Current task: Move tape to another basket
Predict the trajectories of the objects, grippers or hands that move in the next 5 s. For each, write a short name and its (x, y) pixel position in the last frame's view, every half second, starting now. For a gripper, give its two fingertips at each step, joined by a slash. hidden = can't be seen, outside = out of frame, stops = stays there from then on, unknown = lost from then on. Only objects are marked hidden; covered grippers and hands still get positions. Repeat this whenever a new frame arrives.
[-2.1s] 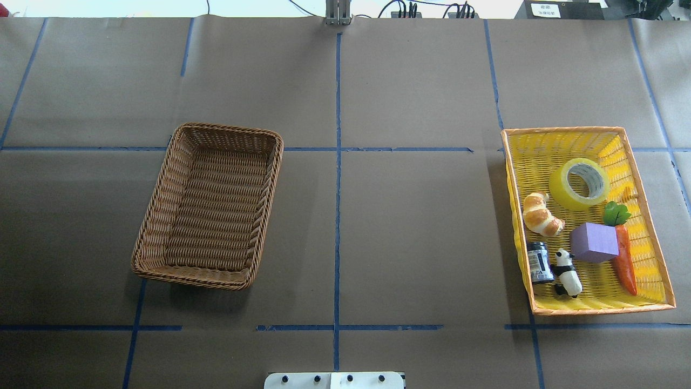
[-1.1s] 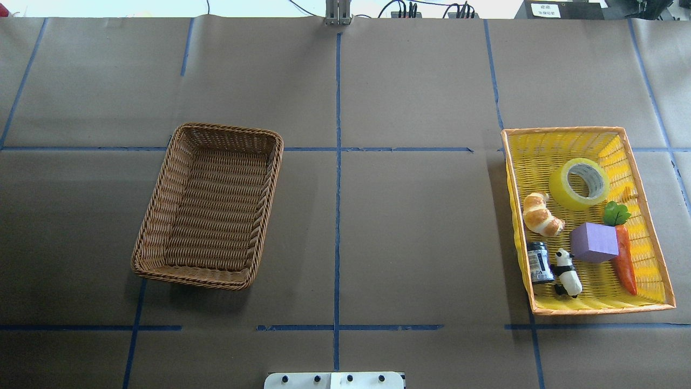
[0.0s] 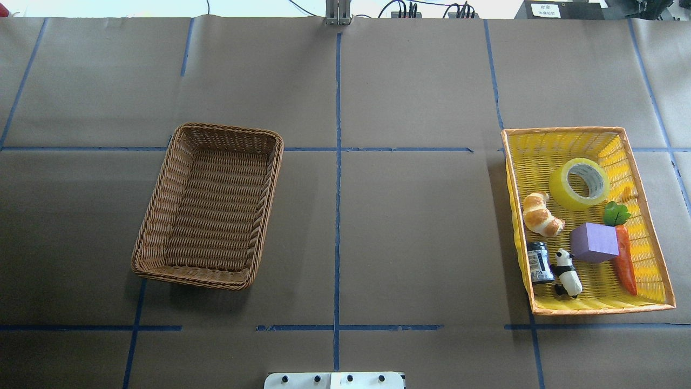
yellow tape roll: (579, 184) (579, 184) (579, 184) (579, 184) (579, 184) (579, 184) (577, 183) (575, 179) (569, 148) (555, 120) (512, 110)
robot's right gripper: outside (639, 137)/(680, 138) (601, 157)/(639, 158) (585, 171)/(622, 171) (580, 180)/(617, 180) (577, 184)/(613, 184) (580, 187)/(601, 187) (586, 182)/(594, 182) (598, 155)/(605, 156) (564, 126)/(571, 129) (521, 123)/(526, 127)

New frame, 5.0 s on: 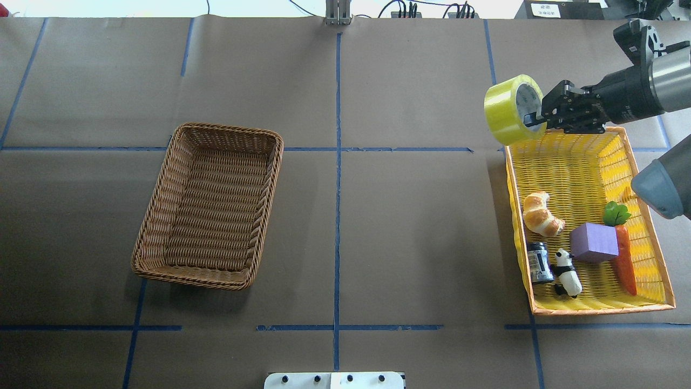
yellow tape roll: (515, 109) (470, 117) (432, 143) (393, 178) (360, 217) (343, 248) (334, 266) (331, 271) stops
robot's left gripper: outside (15, 155)/(42, 144) (61, 153)/(79, 133) (142, 165)/(142, 130) (246, 199)/(243, 156) (287, 232)/(288, 190) (303, 244)/(305, 201) (315, 256)/(318, 214) (329, 267)/(332, 224) (331, 267)/(334, 224) (334, 264)/(337, 227)
robot's right gripper: (523, 123)/(529, 127) (473, 132)/(477, 138) (431, 157)/(433, 163) (398, 191)/(399, 196) (359, 231)/(360, 236) (343, 265)/(345, 270) (338, 278)/(340, 283) stops

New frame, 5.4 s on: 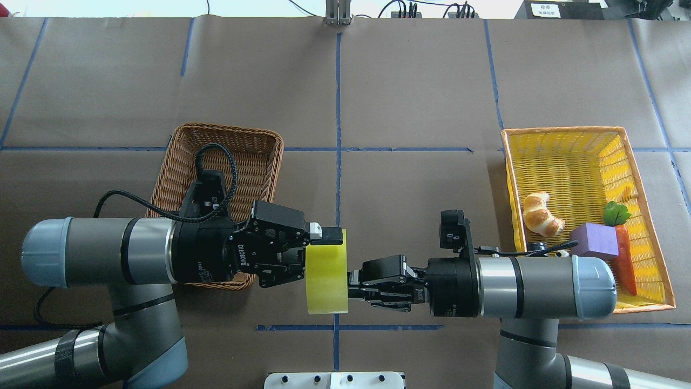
yellow tape roll: (326, 271) (327, 270) (321, 262) (300, 245) (267, 221) (234, 196) (208, 179) (204, 183) (208, 188) stops
robot's left gripper: (340, 256)/(342, 236) (342, 251)/(343, 242) (340, 250)/(340, 241) (309, 227)/(309, 217) (263, 195)/(263, 186) (243, 166)/(246, 158) (231, 173)/(239, 168) (230, 174)/(239, 173) (232, 196)/(241, 198) (222, 195)/(230, 198) (219, 196)/(228, 200)
robot's right gripper: (334, 280)/(338, 288) (338, 270)/(349, 294) (339, 270)/(350, 293) (342, 268)/(352, 291) (358, 230)/(368, 253) (386, 171)/(410, 186) (440, 151)/(478, 156) (498, 149)/(542, 142) (549, 143)/(592, 133) (564, 142)/(606, 133) (566, 142)/(609, 133)

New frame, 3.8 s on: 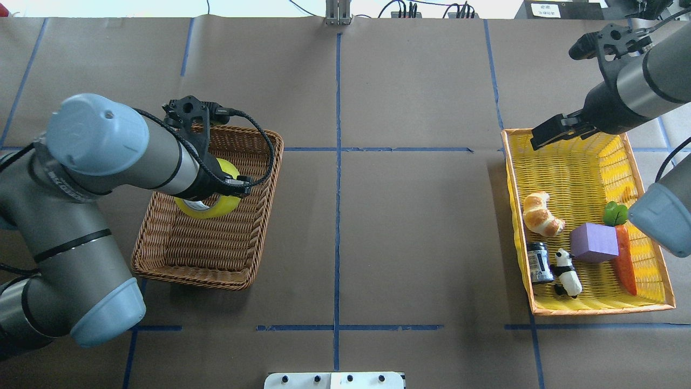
robot's left gripper: (233, 191)/(243, 192) (225, 196)/(233, 199) (220, 196)/(228, 199) (219, 196)/(229, 200) (196, 186)/(236, 202) (128, 147)/(170, 165) outside/(31, 135) outside outside outside outside
robot's right gripper: (534, 146)/(577, 136) (561, 142)/(604, 133) (566, 142)/(608, 133) (567, 141)/(609, 133) (573, 139)/(616, 131) (624, 137)/(664, 123) outside outside outside outside outside

